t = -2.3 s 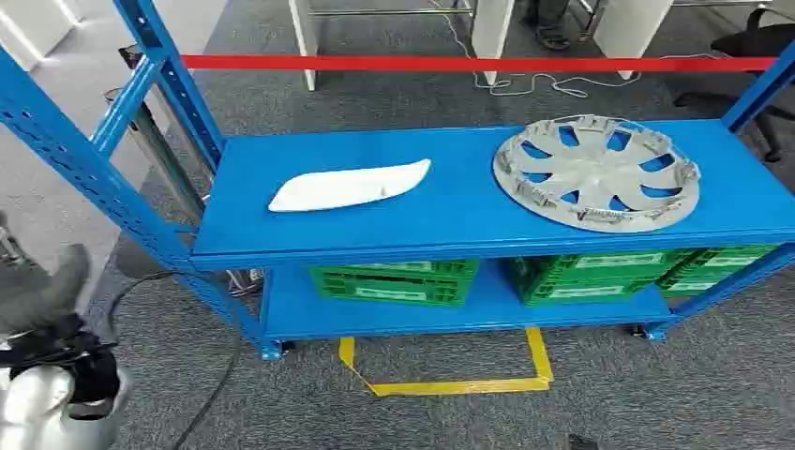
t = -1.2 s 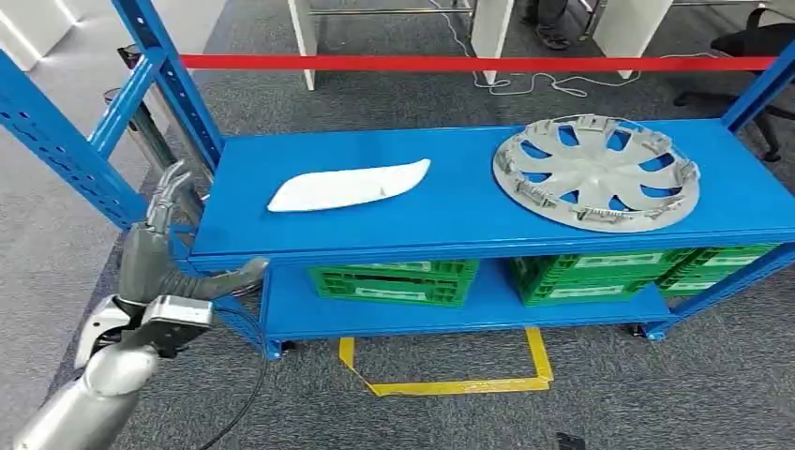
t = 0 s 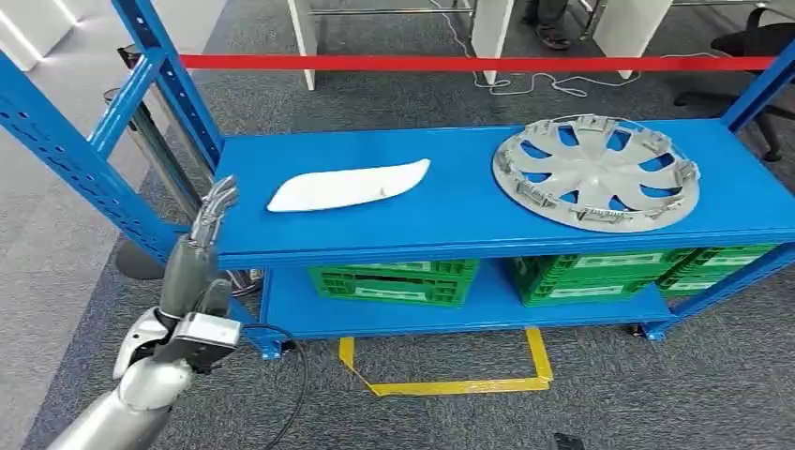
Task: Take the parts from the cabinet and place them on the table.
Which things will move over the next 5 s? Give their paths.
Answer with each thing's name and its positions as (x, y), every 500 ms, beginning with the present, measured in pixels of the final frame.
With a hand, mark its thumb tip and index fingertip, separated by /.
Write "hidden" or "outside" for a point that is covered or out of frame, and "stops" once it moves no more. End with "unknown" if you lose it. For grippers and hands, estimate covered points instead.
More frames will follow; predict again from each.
left robot hand: (225, 285)/(231, 178) (201, 293)/(205, 188) (198, 293)/(202, 189) (199, 299)/(206, 193) (201, 306)/(209, 198) (196, 306)/(203, 200) (182, 311)/(182, 207) (169, 319)/(158, 216) (168, 317)/(159, 211) (184, 310)/(183, 205) (205, 303)/(212, 199)

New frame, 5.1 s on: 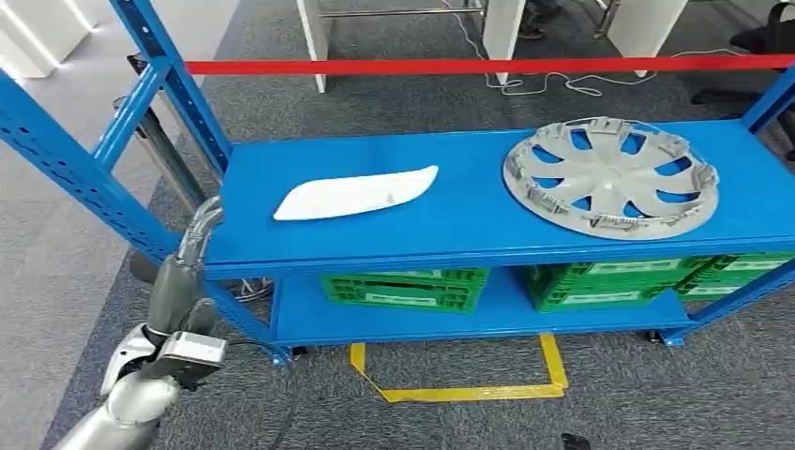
white side mirror cover: (355, 194) (385, 204) (360, 218) (371, 234) (378, 245) (380, 248) (386, 249) (390, 251) (376, 252) (357, 248) (338, 236)
left robot hand: (209, 302)/(217, 198) (225, 302)/(235, 199) (232, 306)/(240, 203) (256, 309)/(275, 214) (313, 314)/(325, 221) (395, 315)/(384, 222) (419, 309)/(417, 230) (406, 306)/(432, 244) (399, 302)/(426, 241) (384, 291)/(404, 237) (354, 274)/(369, 234)

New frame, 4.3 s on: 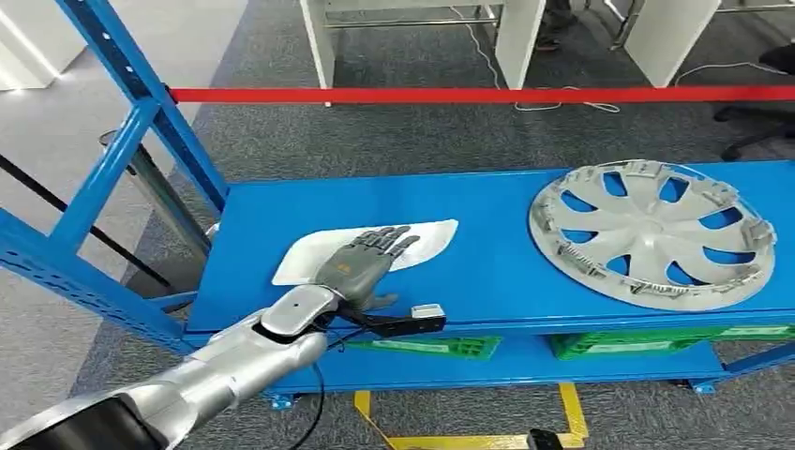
white side mirror cover: (364, 252) (346, 241) (328, 229) (309, 219) (276, 196) (193, 192) (174, 199) (174, 208) (183, 219) (193, 226) (200, 230)
left robot hand: (396, 298)/(419, 237) (366, 281)/(383, 235) (336, 264)/(348, 233) (311, 247)/(316, 229) (295, 240)/(266, 216) (234, 272)/(216, 227) (212, 293)/(204, 242) (203, 307)/(200, 257) (211, 320)/(206, 269) (223, 327)/(214, 276) (230, 332)/(219, 279)

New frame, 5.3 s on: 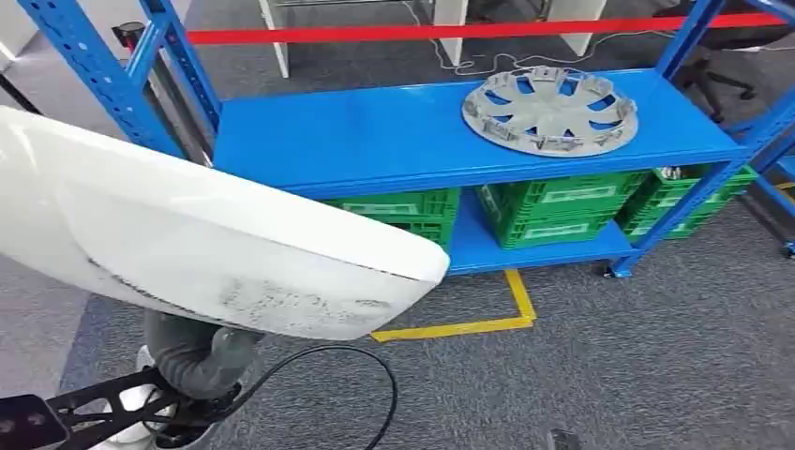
white side mirror cover: (201, 226) (217, 223) (216, 223) (195, 215) (174, 205) (164, 203) (145, 210) (151, 228) (154, 243) (162, 241) (172, 235)
left robot hand: (232, 331)/(220, 277) (257, 329)/(238, 273) (253, 319)/(235, 266) (234, 307)/(222, 259) (217, 292)/(206, 246) (220, 284)/(203, 240) (209, 285)/(188, 246) (216, 299)/(193, 261) (218, 314)/(193, 275) (221, 309)/(198, 271) (225, 300)/(204, 264)

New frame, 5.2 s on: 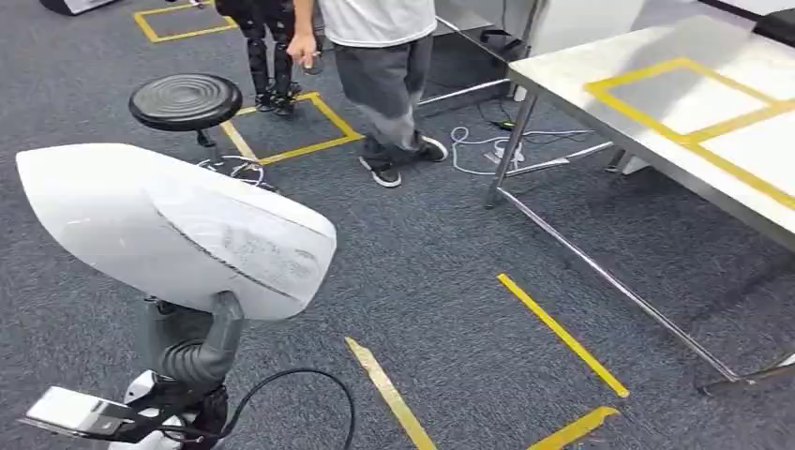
white side mirror cover: (176, 231) (181, 228) (180, 225) (184, 225) (193, 227) (199, 228) (199, 229) (200, 230) (201, 231) (197, 230) (194, 229)
left robot hand: (226, 296)/(207, 260) (231, 294)/(207, 257) (231, 292)/(207, 255) (235, 293)/(210, 255) stops

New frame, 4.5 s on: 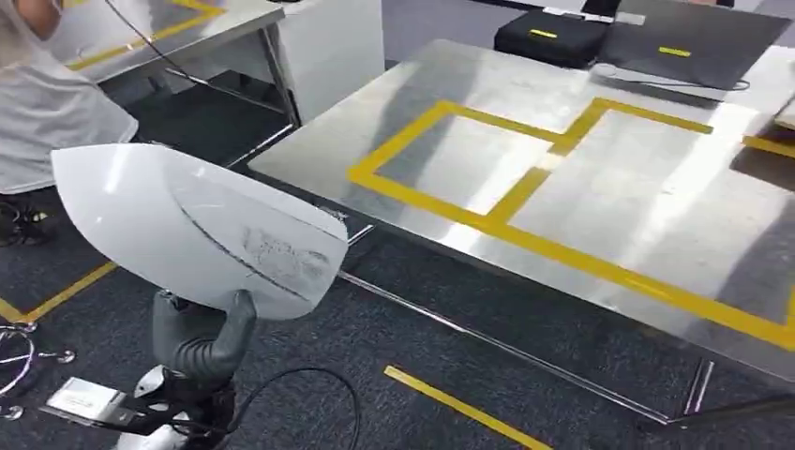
white side mirror cover: (197, 230) (194, 229) (191, 227) (188, 226) (183, 226) (175, 225) (165, 225) (164, 226) (215, 223) (284, 204) (370, 202)
left robot hand: (242, 293)/(219, 257) (240, 292)/(216, 256) (237, 291)/(214, 255) (235, 290)/(211, 254) (232, 288)/(209, 254) (227, 287)/(203, 252) (221, 287)/(196, 253) (221, 288)/(193, 253) (251, 275)/(221, 243) (289, 238)/(288, 220) (362, 227)/(370, 206)

